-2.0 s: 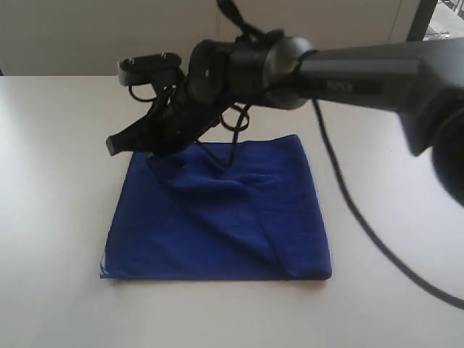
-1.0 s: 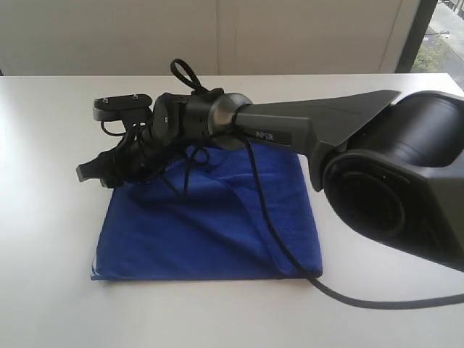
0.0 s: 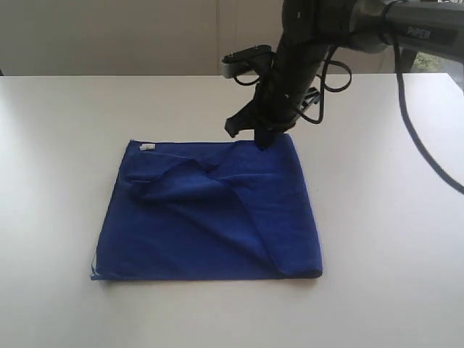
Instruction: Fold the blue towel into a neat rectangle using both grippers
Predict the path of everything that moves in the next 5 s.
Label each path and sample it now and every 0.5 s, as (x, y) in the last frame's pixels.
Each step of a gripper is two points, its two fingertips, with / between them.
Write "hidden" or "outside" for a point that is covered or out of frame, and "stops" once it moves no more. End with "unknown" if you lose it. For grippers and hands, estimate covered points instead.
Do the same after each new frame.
robot's left gripper: outside outside outside outside outside outside (35, 232)/(38, 232) (130, 236)/(133, 237) (130, 239)/(132, 239) (127, 202)/(130, 202) (139, 208)/(141, 209)
robot's right gripper: (256, 147)/(256, 146) (265, 153)/(265, 153) (260, 157)/(260, 157) (260, 158)/(260, 157) (260, 158)/(260, 157) (261, 158)/(261, 157) (258, 149)/(258, 149) (258, 149)/(258, 149) (274, 160)/(274, 160) (293, 173)/(293, 173) (288, 148)/(289, 148)

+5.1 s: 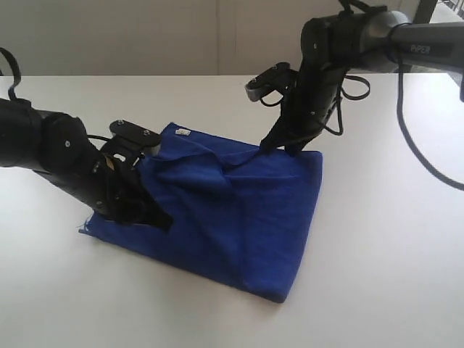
blue towel: (216, 207) (217, 207) (221, 202) (224, 201) (224, 204) (224, 206) (229, 202) stops
robot's left gripper: (146, 217)/(148, 218) (148, 223)/(151, 224) (128, 203)/(130, 203) (139, 184)/(141, 185) (128, 200)/(130, 201) (144, 218)/(146, 219) (146, 197)/(148, 198) (157, 174)/(159, 175) (144, 148)/(146, 149) (146, 193)/(148, 194) (147, 204)/(149, 205)
robot's right gripper: (288, 152)/(288, 152) (293, 173)/(293, 173) (305, 186)/(305, 186) (309, 212)/(309, 212) (293, 179)/(293, 179) (306, 205)/(306, 205) (316, 222)/(316, 222) (302, 237)/(302, 237) (317, 163)/(318, 163) (296, 171)/(296, 171) (293, 182)/(293, 182)

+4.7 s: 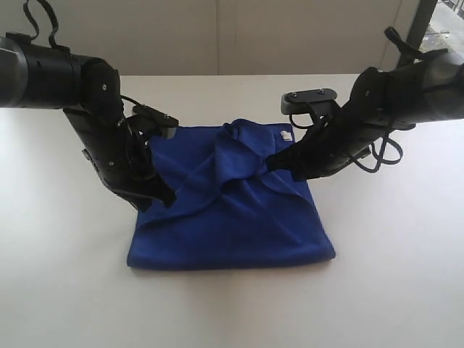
robot's left gripper: (144, 205)/(146, 206) (138, 215)/(140, 216) (128, 219)/(130, 220) (150, 191)/(152, 192) (147, 208)/(149, 209) (139, 212)/(140, 213) (145, 177)/(147, 179) (195, 134)/(197, 135) (246, 134)/(249, 135) (248, 146)/(270, 153) (251, 155)/(271, 162)
robot's right gripper: (294, 178)/(294, 178) (292, 183)/(293, 183) (292, 182)/(292, 182) (292, 182)/(292, 182) (292, 181)/(292, 181) (295, 180)/(295, 180) (294, 153)/(294, 153) (303, 136)/(303, 136) (327, 134)/(327, 134) stops

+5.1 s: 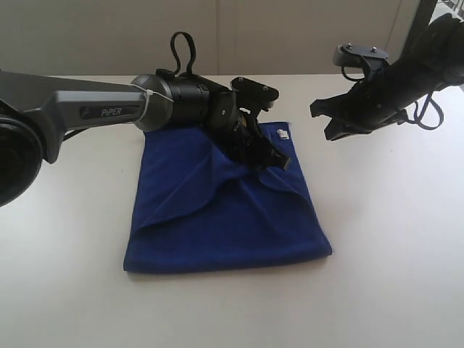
robot's left gripper: (254, 156)/(268, 161) (242, 149)/(245, 150) (179, 121)/(182, 123) (157, 116)/(159, 118) (147, 114)/(150, 115) (131, 119)/(134, 120) (131, 121)/(134, 123) (133, 124)/(136, 125) (135, 124)/(138, 125) (136, 123)/(139, 125) (138, 127)/(141, 128)
robot's right gripper: (327, 136)/(327, 136) (319, 141)/(319, 141) (283, 114)/(283, 114) (262, 129)/(271, 130) (254, 134)/(270, 136) (244, 133)/(261, 136) (243, 145)/(260, 152) (231, 136)/(248, 142) (234, 124)/(251, 127) (249, 129)/(261, 132) (257, 123)/(258, 123)

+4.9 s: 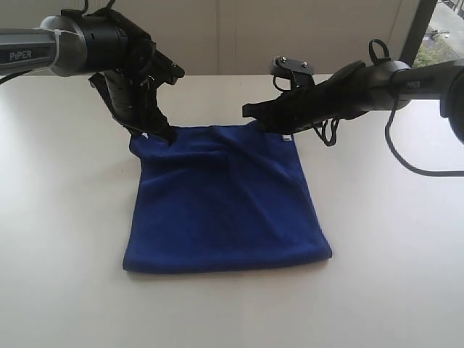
blue towel: (224, 200) (223, 190) (223, 187) (224, 184) (225, 186) (225, 194) stops
robot's left gripper: (139, 130)/(141, 131) (130, 96)/(133, 98) (128, 94)/(131, 96) (129, 97)/(132, 98) (129, 100)/(132, 101) (144, 117)/(147, 117) (143, 114)/(145, 115) (139, 119)/(151, 123) (120, 101)/(141, 106) (124, 161)/(127, 162) (135, 208)/(138, 210)
robot's right gripper: (257, 128)/(258, 128) (286, 109)/(287, 109) (318, 79)/(319, 79) (327, 103)/(328, 103) (310, 103)/(310, 103) (305, 120)/(305, 120) (300, 120)/(300, 119) (295, 123)/(302, 122) (284, 110)/(290, 109) (292, 148)/(292, 148) (312, 209)/(312, 209)

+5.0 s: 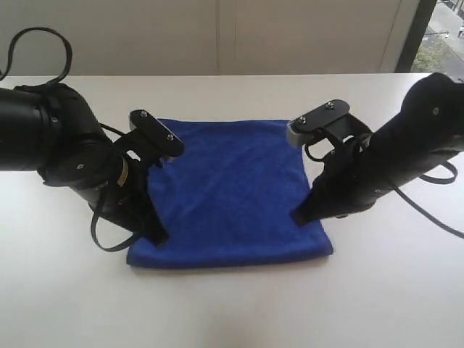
blue towel: (228, 196) (228, 196) (228, 196) (228, 196) (228, 196) (228, 196) (228, 196) (229, 205) (232, 221) (233, 201) (228, 189)
robot's left gripper: (135, 208)/(138, 210) (135, 232)/(137, 234) (129, 213)/(143, 253) (133, 213)/(142, 256) (141, 224)/(146, 275) (142, 231)/(145, 282) (142, 243)/(143, 276) (134, 258)/(135, 262) (134, 286)/(134, 291) (129, 195)/(131, 199) (138, 146)/(140, 150)
robot's right gripper: (312, 209)/(312, 209) (327, 221)/(330, 214) (323, 253)/(323, 219) (316, 265)/(313, 222) (316, 260)/(313, 217) (317, 270)/(314, 228) (316, 264)/(315, 250) (315, 251)/(315, 250) (338, 275)/(338, 273) (333, 200)/(334, 199) (313, 166)/(313, 165)

